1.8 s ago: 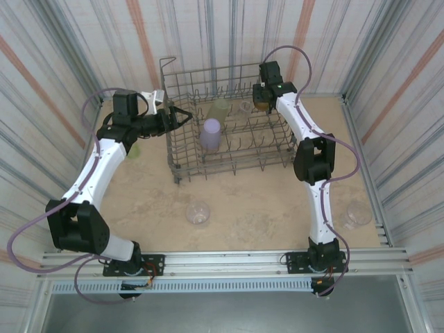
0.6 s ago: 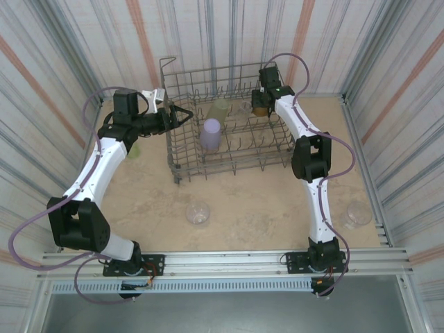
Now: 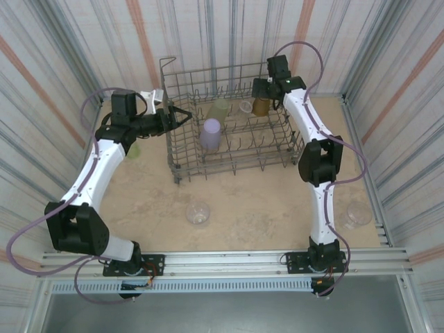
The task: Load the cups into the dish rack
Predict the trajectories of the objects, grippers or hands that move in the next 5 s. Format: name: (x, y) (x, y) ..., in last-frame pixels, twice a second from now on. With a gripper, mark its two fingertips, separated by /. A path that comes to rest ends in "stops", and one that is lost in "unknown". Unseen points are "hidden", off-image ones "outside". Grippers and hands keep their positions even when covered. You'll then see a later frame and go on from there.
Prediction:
translucent green cup: (128, 144) (128, 144) (128, 144) hidden hidden (128, 141) (127, 134) (127, 126) (133, 116) (143, 102) (153, 89)
robot's left gripper: (177, 123)/(191, 116) (172, 124)/(186, 119) (170, 137)/(184, 129) (168, 145)/(182, 136) (140, 137)/(162, 126) (124, 132)/(143, 122) (133, 131)/(141, 128) (134, 127)/(134, 126) (138, 106)/(139, 105) (136, 92)/(137, 92) (147, 85)/(147, 85)
robot's right gripper: (256, 90)/(278, 92) (266, 81)/(291, 84) (275, 119)/(300, 125) (287, 143)/(312, 152) (291, 158)/(316, 166) (293, 161)/(318, 170) (294, 163)/(319, 172) (294, 162)/(319, 172) (293, 163)/(318, 172) (289, 160)/(314, 169) (277, 148)/(301, 155)

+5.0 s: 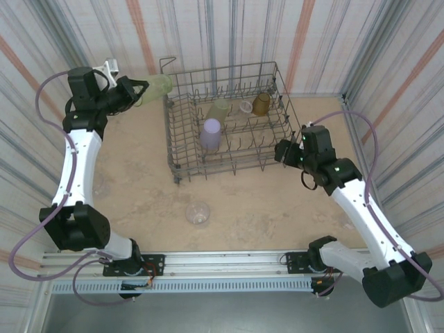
translucent green cup: (153, 89) (181, 94) (200, 96) (207, 94) (213, 93) (220, 96) (224, 99) (226, 100) (228, 101) (233, 103) (241, 107)
robot's left gripper: (147, 85)/(147, 84) (171, 89)/(171, 89) (193, 92)/(193, 92) (199, 91)/(199, 91) (204, 91)/(204, 91) (211, 96)/(211, 96) (217, 98)/(217, 98) (217, 98)/(217, 98) (218, 101)/(218, 99) (213, 104)/(215, 99) (193, 111)/(198, 103)
robot's right gripper: (276, 148)/(301, 155) (259, 126)/(282, 133) (253, 113)/(270, 122) (247, 100)/(258, 110) (244, 95)/(252, 106) (238, 90)/(244, 102) (234, 89)/(240, 101) (237, 90)/(240, 99) (235, 92)/(238, 101) (245, 89)/(249, 99) (254, 94)/(263, 103)

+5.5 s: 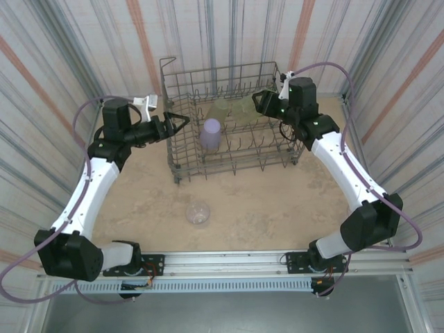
translucent green cup: (248, 110) (248, 113) (246, 116) (243, 117) (242, 120) (241, 124) (241, 127) stops
robot's left gripper: (176, 126)/(188, 120) (156, 139)/(173, 133) (155, 142)/(172, 134) (155, 144)/(172, 137) (156, 144)/(172, 137) (156, 145)/(172, 138) (155, 146)/(171, 139) (153, 148)/(170, 141) (152, 151)/(169, 144) (159, 161)/(175, 155) (170, 184)/(189, 179)
robot's right gripper: (255, 97)/(270, 101) (245, 104)/(263, 105) (241, 106)/(259, 104) (237, 103)/(255, 102) (236, 108)/(253, 106) (234, 113)/(251, 111) (233, 116)/(250, 114) (230, 112)/(254, 111) (238, 111)/(263, 111) (249, 127)/(275, 130) (261, 149)/(287, 151)

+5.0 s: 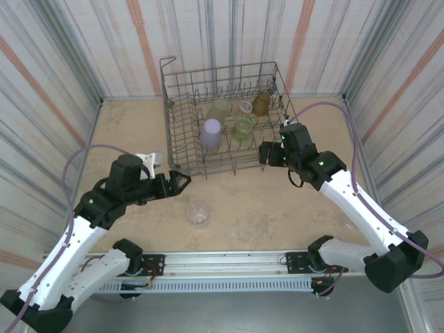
clear plastic cup: (198, 214) (198, 214) (198, 214) (199, 212) (200, 209) (203, 203) (211, 193) (218, 178) (222, 153) (219, 125) (218, 103)
robot's left gripper: (170, 185)/(189, 180) (184, 199)/(206, 198) (194, 203)/(214, 204) (200, 206)/(217, 208) (211, 203)/(212, 203) (208, 203)/(209, 203) (215, 190)/(215, 190) (222, 177)/(223, 177) (217, 148)/(218, 148) (215, 122)/(216, 122) (211, 98)/(211, 98)
robot's right gripper: (261, 150)/(287, 151) (268, 167)/(293, 170) (268, 171)/(292, 175) (267, 172)/(292, 175) (267, 172)/(292, 175) (266, 172)/(291, 176) (264, 172)/(288, 175) (263, 160)/(285, 165) (259, 140)/(279, 146) (256, 124)/(272, 132) (250, 108)/(259, 117)

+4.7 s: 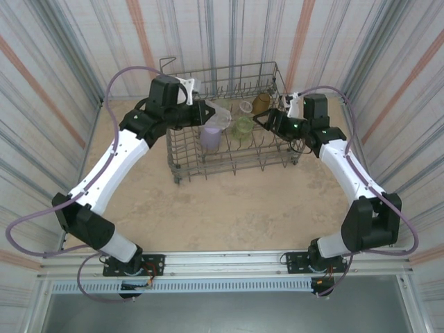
clear plastic cup: (216, 115) (219, 95) (227, 89) (228, 87) (228, 87) (224, 89) (221, 89) (207, 96) (198, 106) (190, 111) (184, 117)
robot's left gripper: (213, 112)/(214, 112) (213, 91)/(213, 91) (219, 84)/(219, 84) (220, 82)/(220, 82) (220, 82)/(220, 82) (217, 88)/(219, 86) (194, 95)/(205, 87) (164, 116)/(178, 106) (150, 127)/(165, 117) (148, 130)/(165, 121) (148, 132)/(165, 123)
robot's right gripper: (254, 119)/(268, 127) (247, 102)/(254, 112) (240, 87)/(241, 96) (238, 82)/(237, 91) (238, 81)/(236, 88) (232, 83)/(231, 89) (226, 84)/(228, 86) (212, 94)/(219, 86) (198, 110)/(205, 97) (187, 113)/(194, 98) (181, 123)/(187, 108)

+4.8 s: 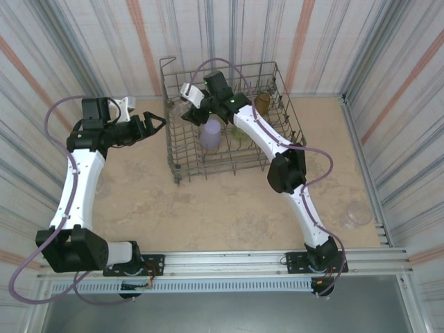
clear plastic cup: (185, 114) (183, 123) (183, 134) (185, 144) (186, 147) (185, 149) (182, 151) stops
robot's right gripper: (183, 117)/(189, 102) (178, 128)/(184, 113) (180, 138)/(185, 123) (182, 151)/(186, 135) (183, 151)/(187, 135) (182, 153)/(187, 137) (177, 157)/(183, 144) (179, 157)/(189, 138) (187, 151)/(199, 133) (191, 141)/(205, 121) (215, 136)/(235, 119)

